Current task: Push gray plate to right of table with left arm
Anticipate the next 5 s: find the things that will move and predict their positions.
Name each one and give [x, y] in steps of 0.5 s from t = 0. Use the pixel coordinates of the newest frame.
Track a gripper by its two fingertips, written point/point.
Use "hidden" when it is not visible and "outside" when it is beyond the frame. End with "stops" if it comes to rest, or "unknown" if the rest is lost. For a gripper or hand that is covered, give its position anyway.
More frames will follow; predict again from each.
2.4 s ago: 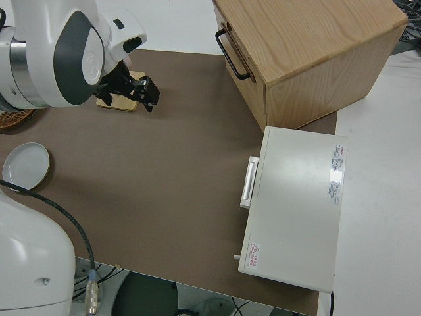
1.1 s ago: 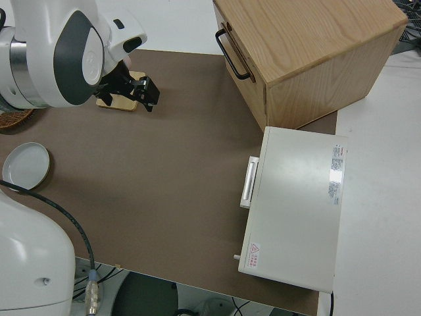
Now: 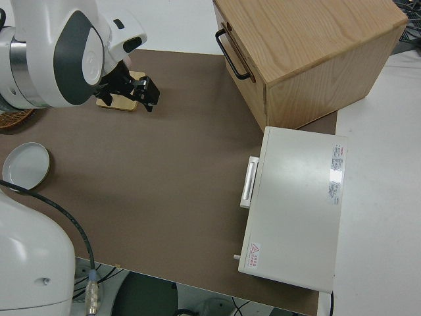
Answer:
gray plate: [26, 167] [26, 167] [26, 167] [26, 167] [26, 167] [26, 166] [29, 165] [31, 165] [37, 165] [54, 170] [70, 174]
left gripper: outside outside outside outside outside [13, 164]/[15, 161] [13, 164]/[15, 161] [14, 165]/[15, 162] [18, 167]/[20, 163] [33, 172]/[35, 169] [49, 177]/[51, 174]

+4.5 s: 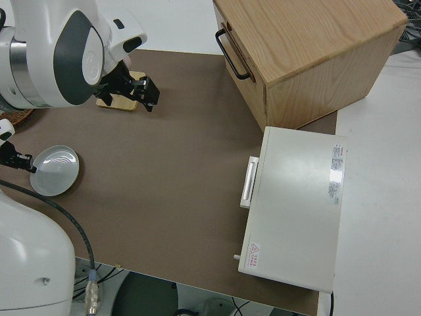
gray plate: [55, 171] [72, 174] [88, 177] [103, 180] [118, 182] [123, 183] [128, 184] stops
left gripper: [34, 172]/[36, 169] [51, 177]/[52, 174] [67, 182]/[68, 178] [81, 185]/[82, 181] [95, 188]/[95, 184] [100, 189]/[101, 185] [105, 190]/[106, 186] [109, 190]/[110, 186] [99, 181]/[101, 177] [87, 171]/[88, 167] [74, 160]/[76, 156]

